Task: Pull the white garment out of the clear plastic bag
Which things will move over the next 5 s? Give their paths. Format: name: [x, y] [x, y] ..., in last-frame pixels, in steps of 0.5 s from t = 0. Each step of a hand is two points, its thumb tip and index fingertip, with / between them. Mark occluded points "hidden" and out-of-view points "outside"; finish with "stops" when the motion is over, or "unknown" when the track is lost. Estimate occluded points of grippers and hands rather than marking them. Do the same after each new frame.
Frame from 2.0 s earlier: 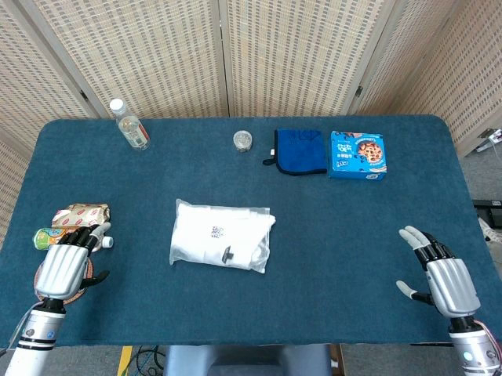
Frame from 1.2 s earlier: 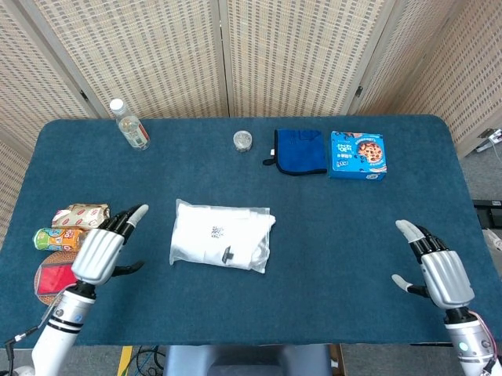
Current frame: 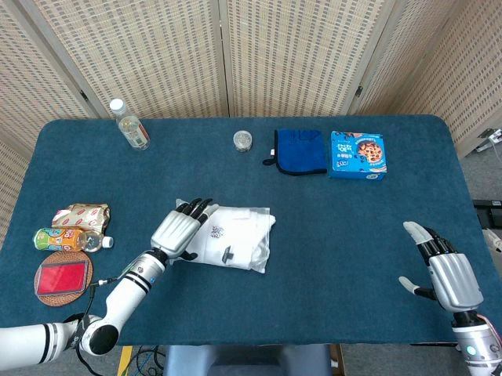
clear plastic bag: [220, 236] [220, 236] [220, 236] [222, 236] [220, 234] [217, 233] [217, 240] [224, 243] [227, 243] [230, 244] [231, 246]
white garment: [222, 237] [222, 237] [222, 237] [225, 237] [225, 235] [224, 233] [224, 238] [233, 241] [236, 241] [239, 243] [241, 244]
left robot hand: [197, 255]/[217, 205] [197, 258]/[220, 211] [198, 255]/[216, 215] [202, 255]/[218, 219] [206, 251]/[219, 220] [202, 253]/[217, 224] [202, 259]/[217, 231] [209, 263]/[225, 234] [211, 265]/[229, 235] [213, 267]/[232, 237] [214, 268]/[233, 239]
right robot hand: [400, 278]/[404, 224] [393, 278]/[395, 225] [393, 279]/[395, 226] [390, 278]/[392, 225] [388, 279]/[391, 226] [382, 273]/[386, 219] [364, 256]/[365, 206] [333, 244]/[325, 201] [304, 241]/[294, 201] [294, 240]/[283, 204] [289, 240]/[278, 204]

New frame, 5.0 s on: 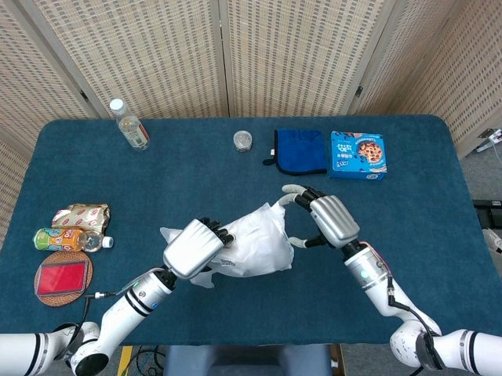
clear plastic bag: [231, 246] [232, 246] [232, 246] [232, 245] [231, 245] [231, 246] [231, 248] [235, 250] [242, 248] [244, 246] [242, 241]
white garment: [241, 244] [242, 244] [242, 244] [242, 244] [241, 244] [241, 244] [241, 246] [244, 248] [249, 246] [251, 243] [251, 238]
left robot hand: [214, 268]/[233, 239] [215, 269]/[234, 239] [215, 269]/[234, 238] [214, 268]/[232, 238] [213, 268]/[231, 237] [212, 270]/[229, 238] [211, 272]/[228, 240] [210, 274]/[229, 240] [204, 276]/[228, 238] [196, 277]/[220, 242] [196, 277]/[216, 251]
right robot hand: [289, 240]/[278, 204] [287, 240]/[275, 206] [287, 240]/[278, 213] [287, 238]/[279, 214] [286, 233]/[279, 215] [285, 227]/[278, 215] [283, 225]/[278, 217] [283, 227]/[279, 219] [286, 227]/[283, 217] [285, 221]/[281, 211] [280, 213]/[275, 201]

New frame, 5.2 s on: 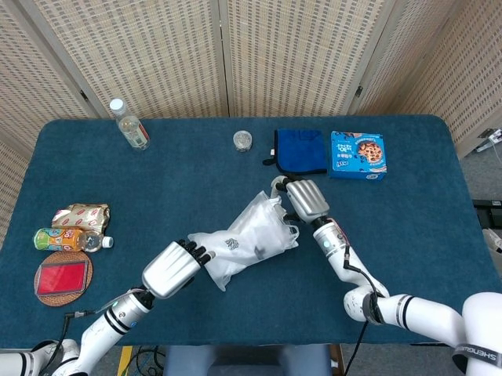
left robot hand: [196, 277]/[214, 255] [215, 277]/[230, 264] [224, 282]/[236, 269] [226, 284]/[235, 274] [226, 284]/[235, 274] [226, 284]/[235, 274] [225, 283]/[234, 274] [224, 282]/[233, 274] [224, 283]/[233, 275] [224, 282]/[232, 275] [220, 281]/[228, 274]

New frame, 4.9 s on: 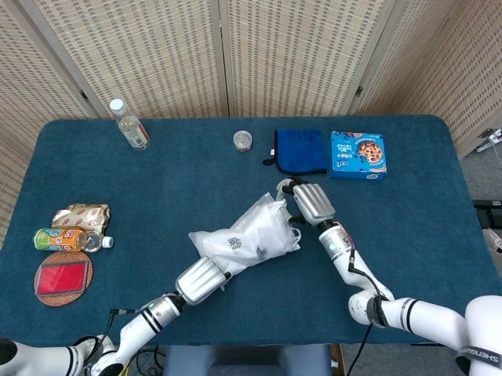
clear plastic bag: [243, 240] [242, 240] [232, 239] [218, 237] [199, 231] [185, 225] stops
white garment: [252, 237] [253, 237] [260, 231] [278, 226] [299, 222] [312, 220] [316, 221] stops
left robot hand: [223, 282]/[231, 275] [210, 279]/[218, 271] [193, 272]/[200, 263] [174, 264]/[180, 254] [153, 255]/[158, 244] [140, 249]/[144, 237] [136, 255]/[144, 232] [134, 262]/[145, 221] [133, 254]/[136, 212] [114, 257]/[114, 220] [96, 272]/[92, 235]
right robot hand: [282, 208]/[279, 200] [293, 204]/[289, 196] [310, 200]/[307, 190] [332, 196]/[331, 186] [355, 192]/[355, 182] [367, 192]/[367, 181] [364, 201]/[366, 180] [362, 218]/[368, 179] [363, 237]/[366, 195] [369, 255]/[371, 212] [382, 272]/[385, 228]

